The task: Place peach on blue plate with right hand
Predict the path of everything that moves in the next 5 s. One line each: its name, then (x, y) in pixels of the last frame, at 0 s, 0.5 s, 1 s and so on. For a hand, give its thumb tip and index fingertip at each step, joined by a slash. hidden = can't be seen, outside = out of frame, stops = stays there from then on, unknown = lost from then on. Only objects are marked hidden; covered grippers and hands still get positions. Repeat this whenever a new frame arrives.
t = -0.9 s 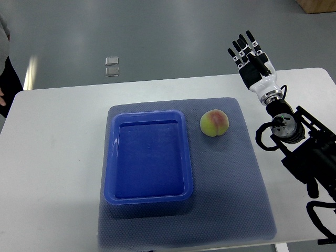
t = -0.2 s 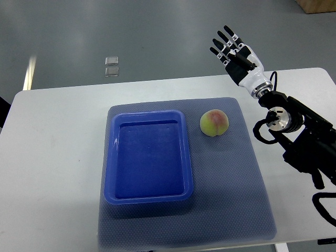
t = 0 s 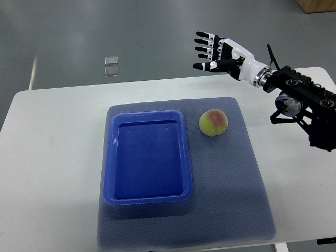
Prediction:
yellow-red peach: (214, 123) (214, 123) (214, 123) (214, 118) (209, 92) (193, 76) (127, 115) (148, 137) (152, 144) stops
black and white five-fingered robot hand: (194, 66)/(197, 34) (213, 123)/(188, 98) (225, 133)/(201, 110) (222, 129)/(203, 109) (219, 104)/(198, 82) (206, 90)/(179, 65) (139, 127)/(115, 103) (158, 147)/(138, 125) (165, 152)/(139, 129) (151, 81)/(130, 44) (231, 41)/(223, 9)

